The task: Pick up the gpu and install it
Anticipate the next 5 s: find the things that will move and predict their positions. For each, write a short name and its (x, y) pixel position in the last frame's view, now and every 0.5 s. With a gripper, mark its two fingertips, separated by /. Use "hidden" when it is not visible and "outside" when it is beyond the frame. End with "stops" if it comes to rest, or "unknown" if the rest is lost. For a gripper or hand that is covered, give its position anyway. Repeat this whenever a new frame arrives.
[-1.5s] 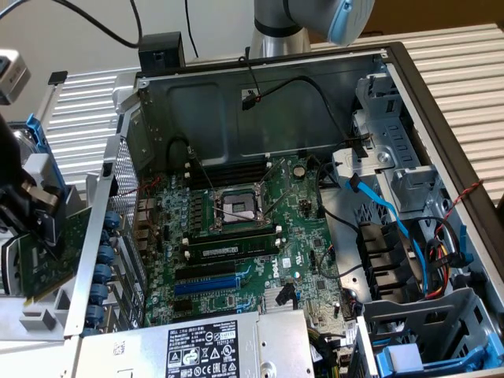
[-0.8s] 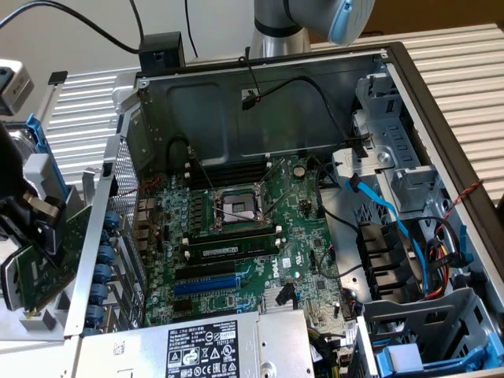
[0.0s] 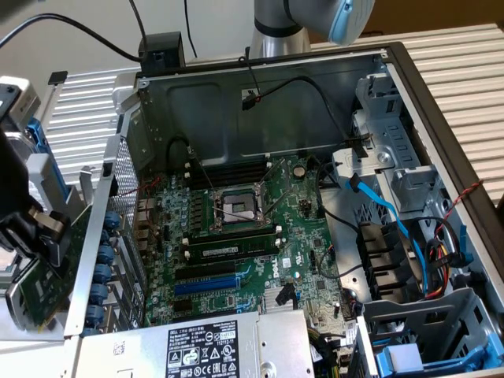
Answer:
black robot gripper: (62, 277)/(54, 276) (63, 281)/(54, 279) (63, 284)/(54, 282) (64, 288)/(54, 286) (65, 291)/(54, 289) (65, 291)/(51, 288) (66, 291)/(49, 287) (67, 290)/(46, 286) (68, 290)/(44, 285) (68, 288)/(41, 282) (69, 286)/(38, 279)

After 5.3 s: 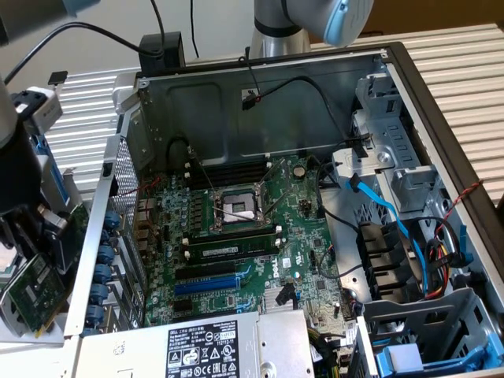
black robot gripper: (69, 283)/(37, 276) (70, 280)/(38, 274) (70, 277)/(40, 272) (71, 274)/(43, 271) (70, 277)/(50, 274) (69, 278)/(54, 276) (68, 279)/(57, 277) (67, 280)/(57, 277) (67, 280)/(57, 278) (67, 281)/(57, 279) (64, 277)/(54, 275)

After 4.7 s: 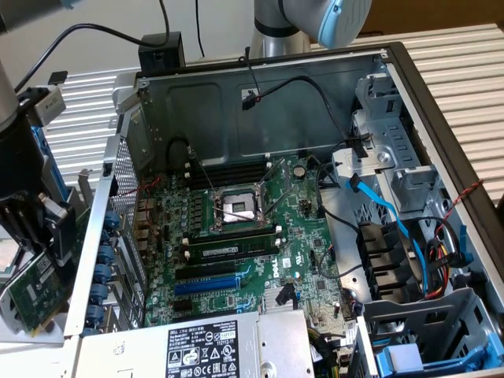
green graphics card: (48, 272) (46, 265) (45, 258) (43, 251) (42, 244) (32, 230) (23, 216) (13, 202) (10, 177) (7, 153) (3, 128)
black robot gripper: (67, 281)/(57, 279) (63, 275)/(53, 273) (59, 269)/(49, 267) (55, 263)/(45, 260) (50, 257)/(41, 254) (39, 244)/(30, 242) (28, 232)/(18, 229) (17, 219)/(7, 217) outside outside outside

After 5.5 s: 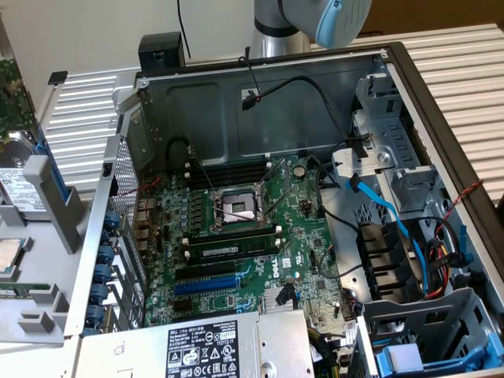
green graphics card: (0, 104) (0, 96) (0, 95) (0, 91) (0, 84) (0, 80) stops

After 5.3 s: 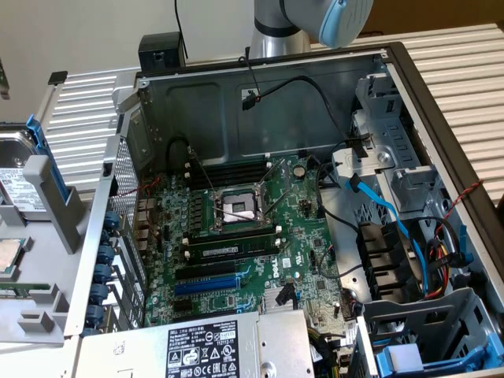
green graphics card: (0, 77) (0, 73) (0, 69) (0, 65) (0, 61) (2, 60) (7, 62) (18, 64) (32, 65) (53, 66) (74, 66)
black robot gripper: outside outside outside outside outside (6, 68)/(0, 67) (16, 68)/(6, 67) (32, 68)/(20, 67) (50, 68)/(38, 67) (74, 66)/(60, 66) (97, 65)/(82, 65)

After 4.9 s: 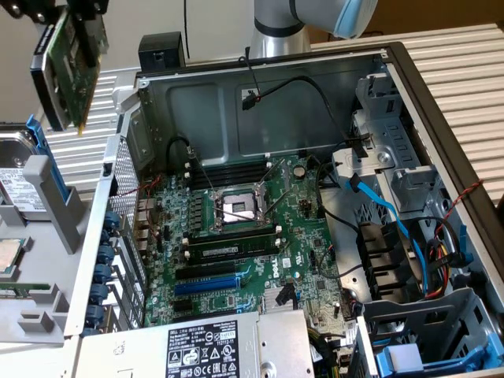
green graphics card: (69, 66) (92, 64) (116, 62) (141, 61) (167, 59) (192, 56) (207, 55) (208, 56) stops
black robot gripper: (92, 65)/(78, 65) (114, 64)/(100, 64) (137, 62)/(122, 62) (160, 59)/(145, 59) (184, 56)/(169, 56) (207, 53)/(192, 53) (221, 51)/(207, 51) stops

